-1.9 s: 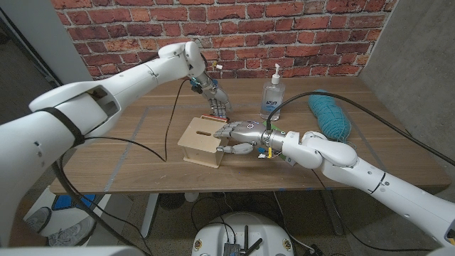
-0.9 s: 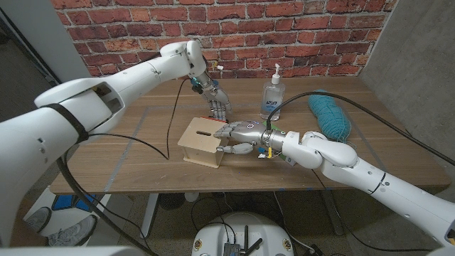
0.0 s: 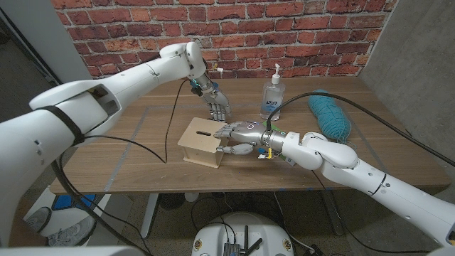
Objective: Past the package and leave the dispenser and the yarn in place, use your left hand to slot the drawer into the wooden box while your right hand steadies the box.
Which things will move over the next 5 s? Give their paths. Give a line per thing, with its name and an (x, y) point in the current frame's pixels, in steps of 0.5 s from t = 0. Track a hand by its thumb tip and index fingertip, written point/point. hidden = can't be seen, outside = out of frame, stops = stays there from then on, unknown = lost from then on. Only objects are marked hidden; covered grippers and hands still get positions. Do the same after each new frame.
left robot hand: (230, 115)/(224, 122) (229, 116)/(223, 122) (229, 116)/(223, 122) (229, 118)/(223, 122) (229, 118)/(222, 122) (227, 117)/(222, 122) (226, 114)/(222, 120) (226, 110)/(222, 117) (225, 107)/(221, 113) (224, 104)/(221, 110) (222, 100)/(220, 106)
right robot hand: (216, 149)/(213, 135) (216, 149)/(214, 135) (217, 149)/(214, 135) (217, 149)/(214, 135) (217, 149)/(214, 136) (217, 149)/(213, 136) (217, 149)/(214, 136) (218, 148)/(215, 133) (219, 144)/(217, 130) (221, 140)/(220, 126) (223, 134)/(221, 121)

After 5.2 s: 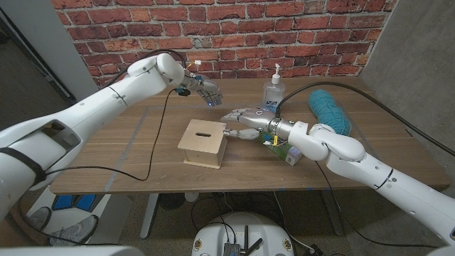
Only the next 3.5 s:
left robot hand: (221, 98)/(220, 105) (219, 92)/(218, 98) (209, 83)/(215, 90) (203, 82)/(212, 86) (201, 82)/(211, 82) (198, 83)/(208, 79) (195, 85)/(202, 78) (193, 87)/(197, 78)
right robot hand: (223, 132)/(221, 119) (227, 123)/(227, 110) (232, 117)/(232, 105) (238, 112)/(239, 102) (251, 104)/(252, 95) (264, 100)/(265, 91) (277, 101)/(277, 90) (291, 102)/(289, 88)

